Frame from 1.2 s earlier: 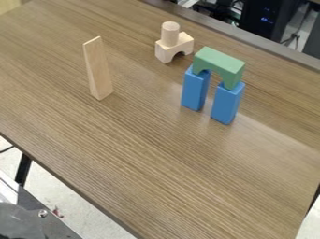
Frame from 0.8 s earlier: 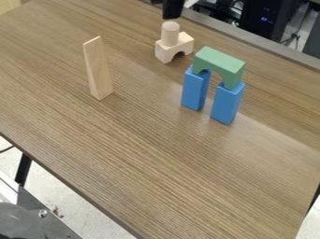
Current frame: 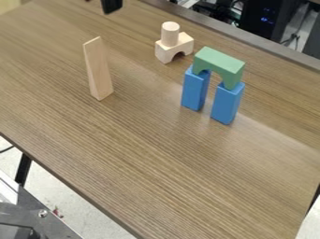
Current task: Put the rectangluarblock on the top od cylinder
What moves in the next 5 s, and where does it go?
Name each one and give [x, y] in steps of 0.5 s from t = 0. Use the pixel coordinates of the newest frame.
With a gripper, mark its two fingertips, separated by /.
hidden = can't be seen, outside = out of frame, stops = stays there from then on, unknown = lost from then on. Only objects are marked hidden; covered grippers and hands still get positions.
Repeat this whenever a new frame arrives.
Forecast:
tall wooden wedge block: [98, 69] [98, 69] [98, 69] [102, 50] [109, 19] [135, 6] [162, 4] [170, 4] [171, 8] [170, 12] [169, 12]
black robot gripper: [89, 1]/[113, 11] [81, 23]/[102, 37] [82, 43]/[102, 56] [89, 32]/[104, 41] [99, 0]/[107, 3] outside outside outside outside outside outside

